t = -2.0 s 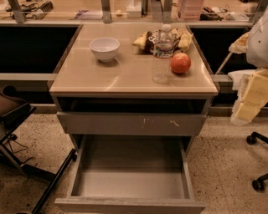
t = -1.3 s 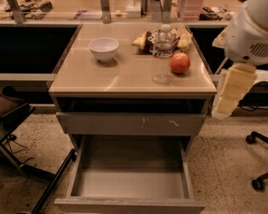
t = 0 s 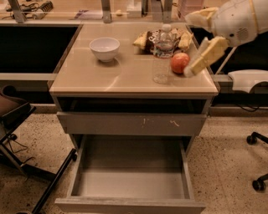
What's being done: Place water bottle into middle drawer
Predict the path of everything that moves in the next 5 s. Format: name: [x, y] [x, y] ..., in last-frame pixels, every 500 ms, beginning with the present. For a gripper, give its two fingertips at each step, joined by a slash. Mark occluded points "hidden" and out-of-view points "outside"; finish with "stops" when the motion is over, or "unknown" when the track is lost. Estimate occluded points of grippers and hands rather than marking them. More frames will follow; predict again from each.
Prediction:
clear plastic water bottle: [163, 55] [163, 55] [163, 55] [163, 55] [163, 55] [163, 55] [163, 55] [162, 55] [158, 56] [154, 57] [149, 62]
white robot gripper with yellow fingers: [187, 73]/[186, 18] [174, 66]/[171, 22] [162, 59]/[156, 25] [160, 46]/[153, 16] [174, 25]/[170, 0] [173, 23]/[170, 0] [171, 30]/[171, 6] [166, 44]/[170, 19] [156, 64]/[160, 41] [147, 77]/[151, 57] [143, 70]/[145, 61]

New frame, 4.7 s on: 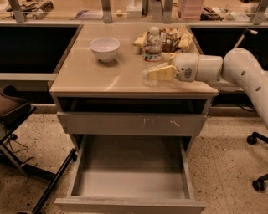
clear plastic water bottle: [152, 58] [149, 62] [149, 63] [162, 62] [190, 64] [195, 73] [201, 82] [187, 121] [159, 160] [153, 165] [152, 166]
white robot gripper with yellow fingers: [144, 75]/[148, 58] [143, 69]/[145, 61] [144, 68]/[146, 61] [158, 68]/[160, 61] [185, 71]/[188, 62] [189, 81]/[193, 71] [194, 91]/[198, 79] [180, 128]/[186, 118] [153, 166]/[159, 154] [148, 171]/[153, 160] [146, 171]/[152, 161]

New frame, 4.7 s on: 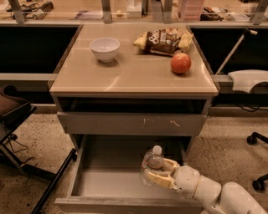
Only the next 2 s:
white robot gripper with yellow fingers: [146, 173]/[152, 162] [146, 170]/[152, 160] [147, 168]/[153, 159] stops

